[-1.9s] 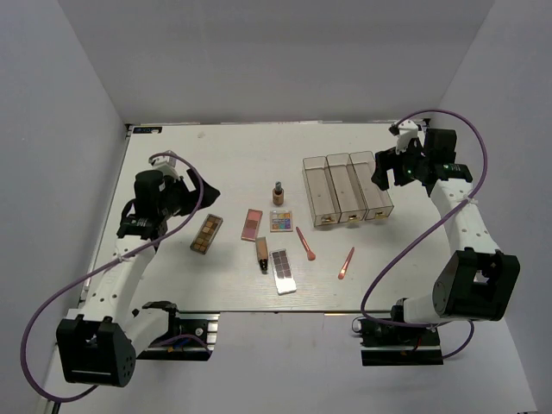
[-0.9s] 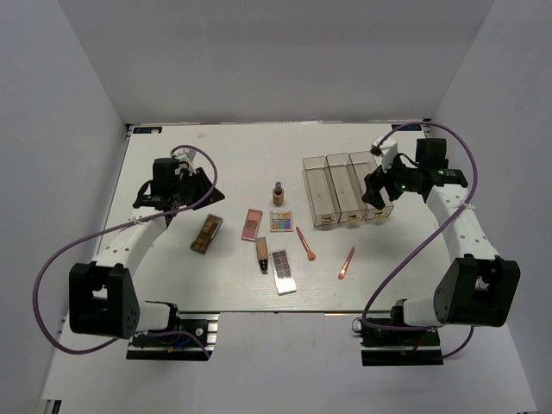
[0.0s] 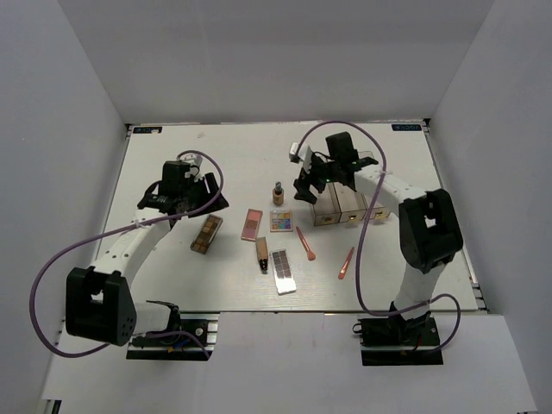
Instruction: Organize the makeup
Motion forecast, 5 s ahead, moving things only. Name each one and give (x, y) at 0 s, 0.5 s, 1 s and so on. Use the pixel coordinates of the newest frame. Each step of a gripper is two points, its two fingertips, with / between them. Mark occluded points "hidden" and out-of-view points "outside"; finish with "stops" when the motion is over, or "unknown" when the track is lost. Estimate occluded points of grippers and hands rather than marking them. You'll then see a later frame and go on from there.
small foundation bottle: (278, 194) (278, 194) (278, 194) (279, 192) (300, 155) (353, 159) (365, 167) (364, 173) stops
beige tube with black cap: (262, 254) (262, 254) (262, 254) (262, 254) (262, 254) (262, 254) (262, 254) (262, 254) (263, 254) (272, 239) (329, 190)
robot's left gripper: (211, 208)/(228, 204) (204, 216)/(222, 212) (205, 215)/(223, 210) (209, 210)/(227, 204) (231, 204)/(245, 200) (253, 211)/(266, 209) (260, 222)/(277, 220) (260, 241)/(280, 240) (255, 247)/(272, 247) (261, 242)/(271, 242) (329, 180)/(338, 181)
robot's right gripper: (294, 197)/(301, 175) (275, 197)/(281, 174) (273, 200)/(279, 180) (274, 195)/(277, 185) (295, 155)/(302, 146) (362, 153)/(372, 146) (358, 170)/(366, 164) (357, 168)/(373, 157) (368, 148)/(388, 138) (369, 160)/(388, 151) (383, 162)/(383, 162)

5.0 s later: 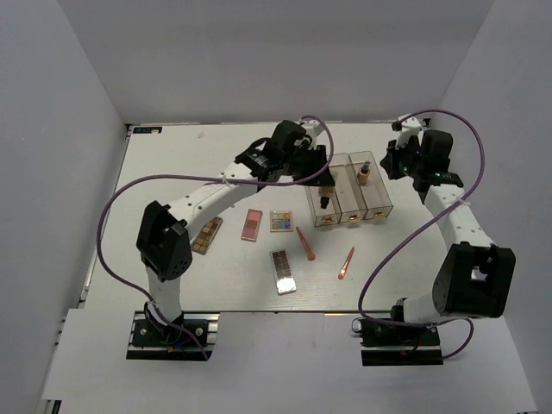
beige tube with black cap: (326, 190) (356, 190) (373, 188) (375, 193) (373, 199) (373, 199) (373, 199) hidden (373, 199) hidden (373, 199)
slim pink makeup brush: (346, 263) (346, 263) (346, 263) (346, 263) (346, 263) (346, 263) (346, 263) (346, 263) (344, 264) (339, 226) (350, 190)
robot's left gripper: (325, 183)/(334, 184) (357, 191)/(363, 190) (372, 177)/(377, 176) (368, 185)/(376, 184) (370, 178)/(379, 178) (331, 153)/(335, 153) (269, 205)/(288, 203) (266, 211)/(286, 207) (269, 214)/(289, 208) (277, 224)/(295, 217) (292, 222)/(309, 214)
robot's right gripper: (382, 162)/(382, 162) (395, 161)/(395, 161) (396, 169)/(396, 169) (399, 169)/(399, 169) (396, 168)/(397, 168) (360, 230)/(361, 221) (356, 256)/(348, 240) (352, 264)/(343, 253) (345, 265)/(344, 264) (336, 222)/(336, 221) (351, 190)/(351, 190)

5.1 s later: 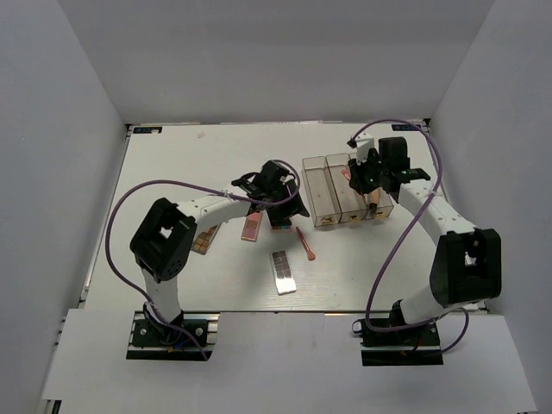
slim pink makeup brush: (354, 182) (342, 191) (343, 191) (343, 191) (343, 191) (343, 191) (343, 191) (343, 191) (342, 191) (342, 191) hidden
pink makeup brush with round head: (305, 244) (305, 244) (305, 244) (306, 244) (302, 246) (324, 221) (348, 193) (347, 194) (348, 188) stops
robot's left gripper: (292, 223)/(308, 215) (296, 229)/(310, 224) (300, 234)/(310, 231) (299, 236)/(306, 235) (300, 239)/(301, 239) (302, 232)/(303, 232) (346, 181)/(347, 181) (345, 183)/(354, 182) (343, 171)/(346, 170) (265, 182)/(280, 177) (216, 215)/(241, 207)
robot's right gripper: (350, 185)/(354, 182) (347, 184)/(351, 182) (347, 182)/(350, 181) (350, 182)/(353, 180) (351, 184)/(354, 183) (354, 183)/(359, 182) (363, 186)/(363, 186) (366, 190)/(366, 190) (342, 216)/(348, 206) (320, 251)/(321, 235) (293, 241)/(300, 219)

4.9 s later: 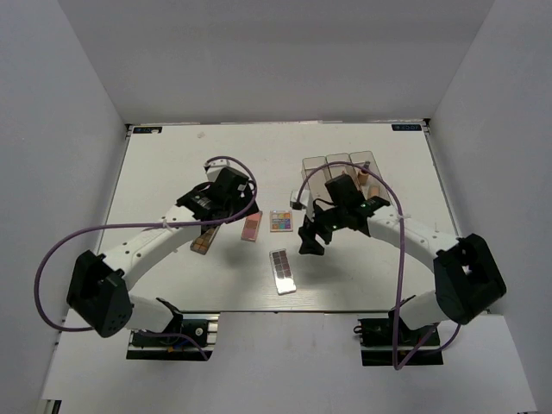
brown eyeshadow palette: (206, 234) (206, 234) (206, 234) (208, 234) (237, 209) (290, 185) (320, 168) (320, 175) (316, 184) stops
robot's left gripper: (227, 215)/(252, 206) (193, 223)/(221, 219) (200, 232)/(225, 234) (204, 229)/(219, 232) (229, 213)/(243, 214) (284, 179)/(296, 177) (321, 164)/(334, 160) (314, 172)/(327, 168) (314, 170)/(330, 164) (298, 166)/(302, 166) (250, 201)/(271, 200)
robot's right gripper: (299, 251)/(303, 231) (287, 226)/(295, 204) (290, 224)/(299, 203) (293, 221)/(303, 200) (300, 208)/(314, 189) (333, 163)/(333, 163) (353, 165)/(353, 165) (354, 167)/(354, 167) (349, 170)/(355, 167) (323, 211)/(326, 196) (302, 214)/(306, 197)

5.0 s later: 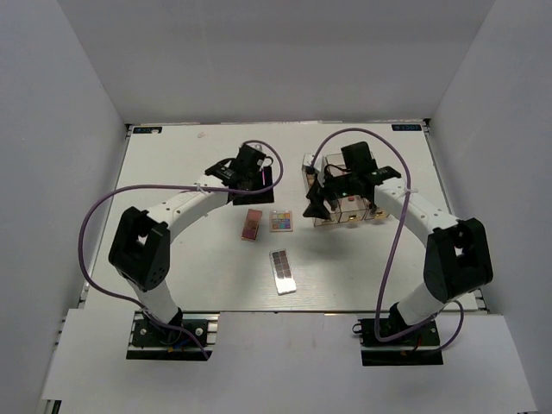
colorful square eyeshadow palette: (281, 221) (281, 221) (281, 221) (282, 221) (281, 217) (286, 191) (305, 166) (313, 169) (315, 174) stops
pink blush palette: (252, 225) (252, 225) (252, 225) (252, 225) (252, 225) (252, 225) (252, 225) (252, 225) (252, 225) (249, 226) (269, 206)
robot's left gripper: (250, 201)/(271, 200) (220, 221)/(244, 217) (199, 247)/(223, 239) (200, 247)/(224, 238) (204, 246)/(227, 237) (216, 243)/(238, 236) (226, 237)/(248, 232) (234, 227)/(256, 225) (237, 219)/(260, 219) (239, 217)/(257, 218) (250, 211)/(264, 212)
robot's right gripper: (302, 214)/(306, 197) (288, 222)/(289, 199) (282, 225)/(278, 204) (283, 232)/(279, 210) (282, 229)/(282, 210) (279, 220)/(282, 202) (303, 172)/(320, 159) (311, 171)/(330, 163) (308, 171)/(329, 162) (308, 163)/(331, 155) (318, 167)/(337, 156)

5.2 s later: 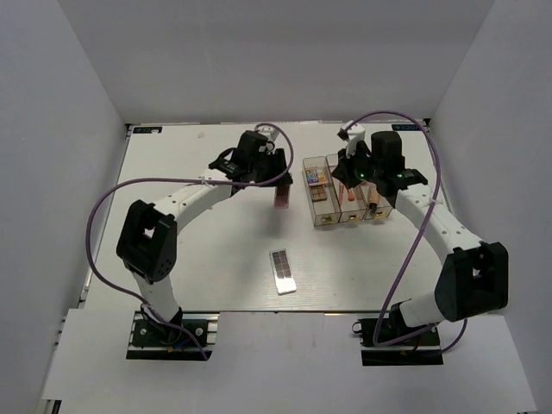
pink blush palette: (282, 192) (320, 189) (323, 200) (320, 203) stops
silver eyeshadow palette: (283, 272) (283, 272) (283, 272) (283, 272) (283, 272) (283, 272) (283, 272) (282, 272) (281, 271) (280, 251) (278, 202)
robot's left gripper: (278, 181)/(291, 181) (320, 182)/(332, 180) (322, 179)/(338, 177) (292, 158)/(292, 158) (225, 215)/(243, 207) (215, 221)/(233, 212) (210, 232)/(228, 223) (209, 238)/(227, 229) (204, 240)/(222, 231) (203, 237)/(221, 229) (210, 216)/(229, 210)
robot's right gripper: (333, 173)/(333, 173) (344, 173)/(344, 173) (335, 183)/(342, 176) (328, 228)/(326, 209) (312, 254)/(300, 234) (291, 264)/(292, 246) (274, 272)/(292, 257) (266, 272)/(287, 259) (270, 266)/(285, 257) (263, 258)/(276, 247) (275, 185)/(289, 175)

